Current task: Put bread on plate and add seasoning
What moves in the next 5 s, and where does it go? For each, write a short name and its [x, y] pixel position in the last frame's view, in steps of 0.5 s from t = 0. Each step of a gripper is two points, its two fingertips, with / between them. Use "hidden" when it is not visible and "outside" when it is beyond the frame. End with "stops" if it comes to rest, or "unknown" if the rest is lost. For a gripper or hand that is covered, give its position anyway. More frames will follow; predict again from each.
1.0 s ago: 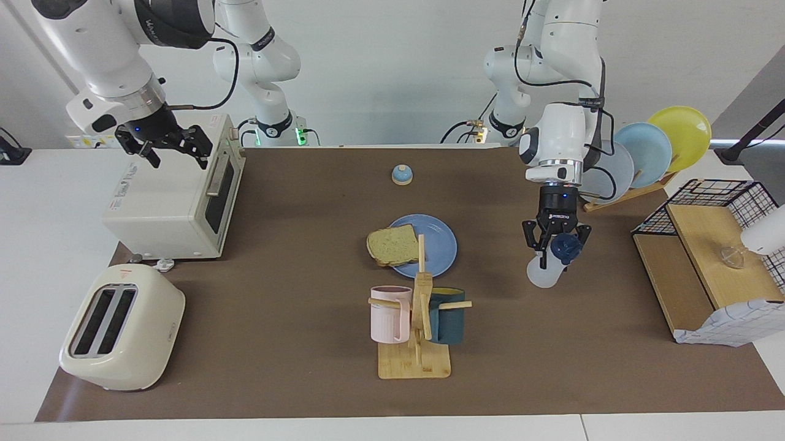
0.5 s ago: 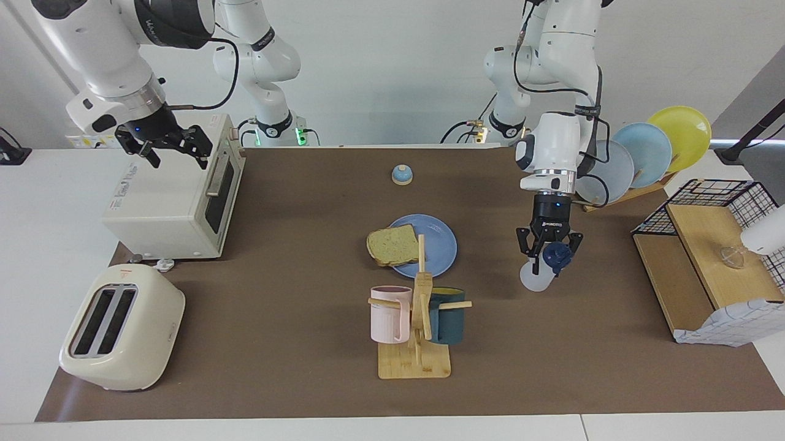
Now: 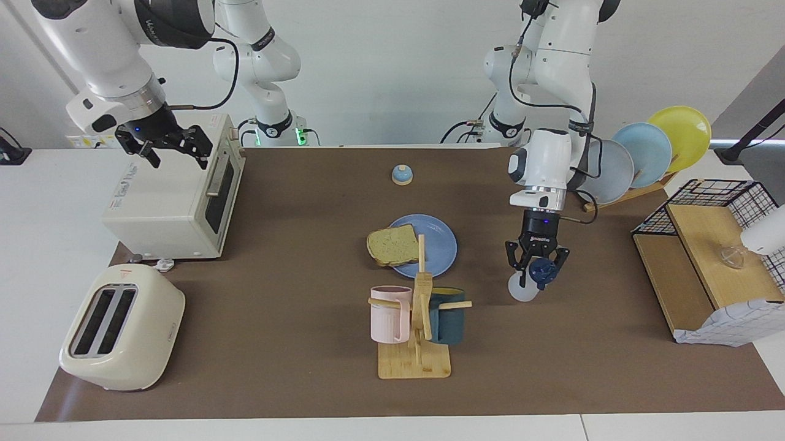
translucent seasoning bottle with blue cap: [531, 279] [523, 281] [515, 283] [515, 283] [515, 281] stops
robot's left gripper: [525, 288]/[542, 290] [514, 289]/[531, 291] [509, 290]/[525, 292] [509, 290]/[525, 292] [510, 290]/[524, 292] [499, 283]/[535, 288] [498, 279]/[533, 285] [503, 264]/[539, 270] [513, 234]/[550, 241] [521, 195]/[560, 203] [549, 161]/[590, 168]

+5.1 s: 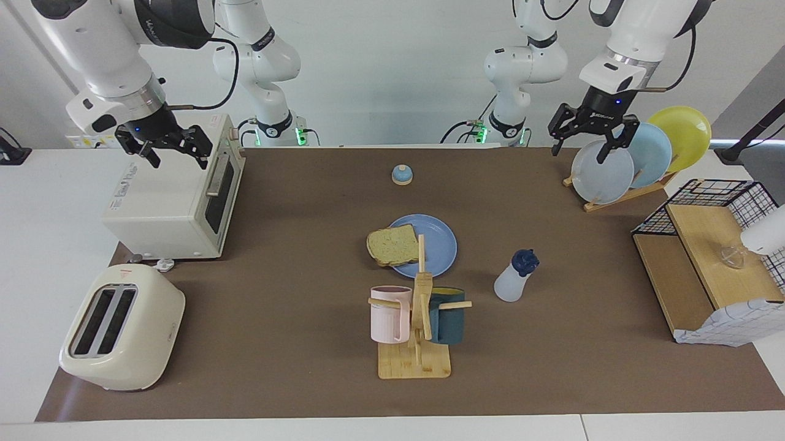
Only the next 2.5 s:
robot's left gripper: [557, 154]/[599, 160] [586, 131]/[626, 134] [589, 132]/[631, 133] [595, 134]/[638, 135] [592, 151]/[634, 151] [589, 161]/[631, 161]

